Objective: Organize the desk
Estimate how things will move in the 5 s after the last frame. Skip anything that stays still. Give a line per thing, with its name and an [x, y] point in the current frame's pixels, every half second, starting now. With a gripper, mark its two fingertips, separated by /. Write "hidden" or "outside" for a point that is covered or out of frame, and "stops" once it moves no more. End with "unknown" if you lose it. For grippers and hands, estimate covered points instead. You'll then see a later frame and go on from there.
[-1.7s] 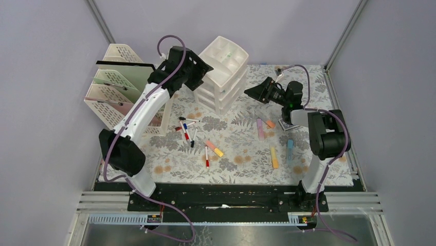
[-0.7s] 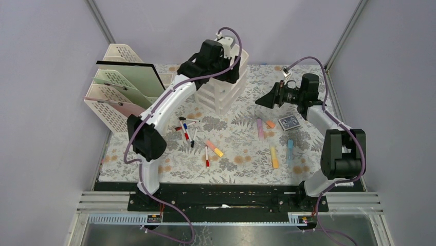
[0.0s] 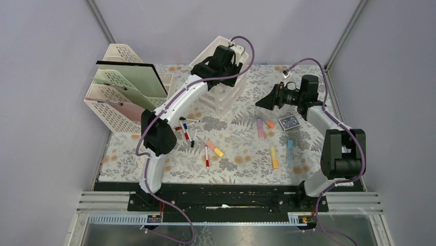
white plastic drawer unit: [220, 75] [219, 75] [221, 76] [223, 78] [226, 81] [225, 81] [224, 80] [223, 80] [224, 80] [225, 78] [221, 74]
clear plastic drawer: [224, 93] [224, 94] [225, 95] [226, 96] [229, 99] [229, 99] [228, 98] [228, 98] [230, 98] [235, 97] [234, 93]
robot's left gripper: [228, 78]/[235, 81] [230, 79]/[232, 80] [232, 79]/[234, 79] [232, 74]/[233, 75] [233, 76]/[234, 76] [232, 74]/[233, 74] stops
robot's right gripper: [256, 103]/[261, 100] [256, 103]/[261, 101] [255, 101]/[259, 100] [253, 92]/[255, 95] [248, 86]/[249, 92] [244, 85]/[245, 92] [240, 81]/[240, 88] [240, 80]/[239, 86] [245, 83]/[244, 88] [256, 85]/[254, 89] [255, 90]/[255, 94]

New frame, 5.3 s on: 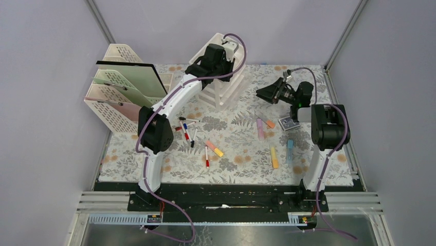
peach highlighter with yellow cap: [215, 149] [215, 149] [215, 149] [215, 149] [215, 149] [215, 149] [215, 149] [217, 147] [217, 145] [213, 139] [219, 120]
robot's left gripper: [229, 74]/[231, 75] [221, 70]/[238, 75] [183, 70]/[201, 71] [175, 104]/[192, 102] [191, 140]/[202, 129] [205, 145]/[219, 134] [208, 148]/[220, 139] [213, 148]/[218, 144] [215, 145]/[219, 143] [210, 141]/[214, 140] [218, 117]/[222, 119]
robot's right gripper: [257, 91]/[257, 94] [267, 94]/[274, 91] [275, 112]/[286, 105] [277, 123]/[288, 117] [276, 129]/[287, 123] stops

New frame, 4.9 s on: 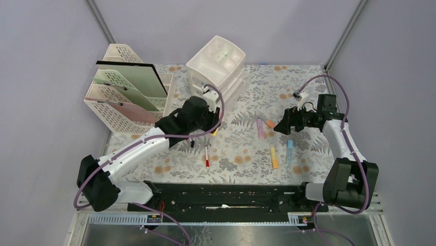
peach highlighter with yellow cap: [216, 126] [240, 84] [234, 87] [231, 94] stops
orange-capped highlighter: [266, 122] [266, 122] [266, 122] [266, 122] [266, 122] [266, 122] hidden [267, 121] [266, 120] [260, 108] [241, 88]
robot's left gripper: [216, 121]/[220, 123] [238, 85]/[241, 88] [233, 86]/[236, 89] [231, 82]/[240, 89] [216, 80]/[235, 88] [187, 95]/[204, 94] [185, 102]/[202, 98] [185, 102]/[201, 99] [186, 104]/[201, 98] [190, 103]/[204, 97] [193, 104]/[205, 96]
robot's right gripper: [274, 128]/[285, 123] [274, 129]/[285, 123] [275, 129]/[285, 123] [275, 129]/[285, 123] [275, 131]/[285, 124] [272, 129]/[282, 120] [264, 127]/[273, 118] [265, 126]/[270, 121] [267, 123]/[269, 121] [256, 109]/[259, 107] [238, 89]/[240, 90]

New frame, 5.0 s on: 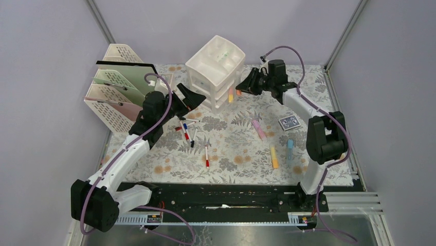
blue highlighter: [290, 151] [290, 151] [290, 151] [290, 151] [290, 151] [290, 151] [290, 151] [292, 150] [290, 151] [282, 129] [266, 106]
robot's left gripper: [193, 104]/[205, 96] [195, 106]/[206, 98] [199, 106]/[209, 99] [209, 109]/[218, 103] [230, 122]/[242, 117] [237, 123]/[251, 119] [235, 124]/[249, 120] [232, 124]/[246, 121] [230, 122]/[245, 121] [215, 108]/[232, 109] [204, 104]/[221, 104]
robot's right gripper: [237, 88]/[240, 89] [234, 83]/[238, 88] [231, 84]/[238, 88] [233, 94]/[239, 92] [261, 115]/[269, 109] [278, 140]/[289, 132] [285, 155]/[297, 148] [288, 150]/[295, 147] [288, 151]/[291, 149] [280, 132]/[283, 130] [265, 105]/[268, 103]

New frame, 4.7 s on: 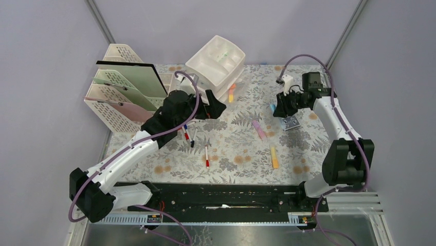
blue highlighter: [277, 114] [256, 99] [245, 94] [238, 92] [233, 90] [232, 88] [232, 88] hidden hidden [232, 88] [232, 88]
robot's left gripper: [208, 105]/[225, 106] [200, 103]/[218, 103] [196, 104]/[214, 102] [196, 106]/[214, 103] [197, 105]/[215, 103] [203, 106]/[219, 104] [215, 111]/[228, 107] [238, 120]/[252, 117] [250, 127]/[269, 126] [241, 123]/[260, 127] [211, 119]/[232, 120]
robot's right gripper: [274, 115]/[276, 113] [253, 98]/[256, 97] [238, 83]/[240, 84] [235, 79]/[237, 81] [233, 81]/[238, 86] [234, 84]/[239, 85] [263, 110]/[268, 109] [273, 130]/[280, 126] [279, 128]/[286, 126] [271, 130]/[278, 128] [257, 133]/[264, 128]

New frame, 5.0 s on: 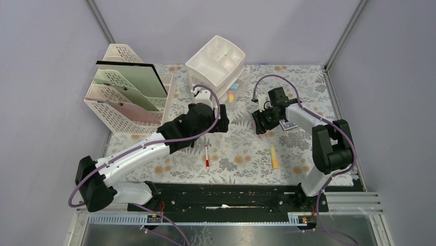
pink highlighter: [259, 130] [258, 128] [259, 128] [260, 124] [249, 109] [238, 93] [233, 87] stops
robot's left gripper: [208, 119]/[228, 121] [200, 120]/[220, 119] [198, 118]/[218, 117] [196, 118]/[217, 117] [193, 115]/[214, 113] [190, 115]/[211, 113] [191, 116]/[211, 113] [191, 117]/[212, 114] [192, 117]/[213, 114] [194, 115]/[214, 112] [189, 114]/[206, 110]
robot's right gripper: [257, 133]/[264, 129] [260, 134]/[264, 132] [263, 133]/[266, 131] [263, 130]/[265, 128] [247, 97]/[249, 96] [234, 92]/[236, 92] [230, 91]/[232, 92] [231, 89]/[232, 91] [228, 88]/[231, 93] [228, 90]/[232, 94] [242, 107]/[245, 105]

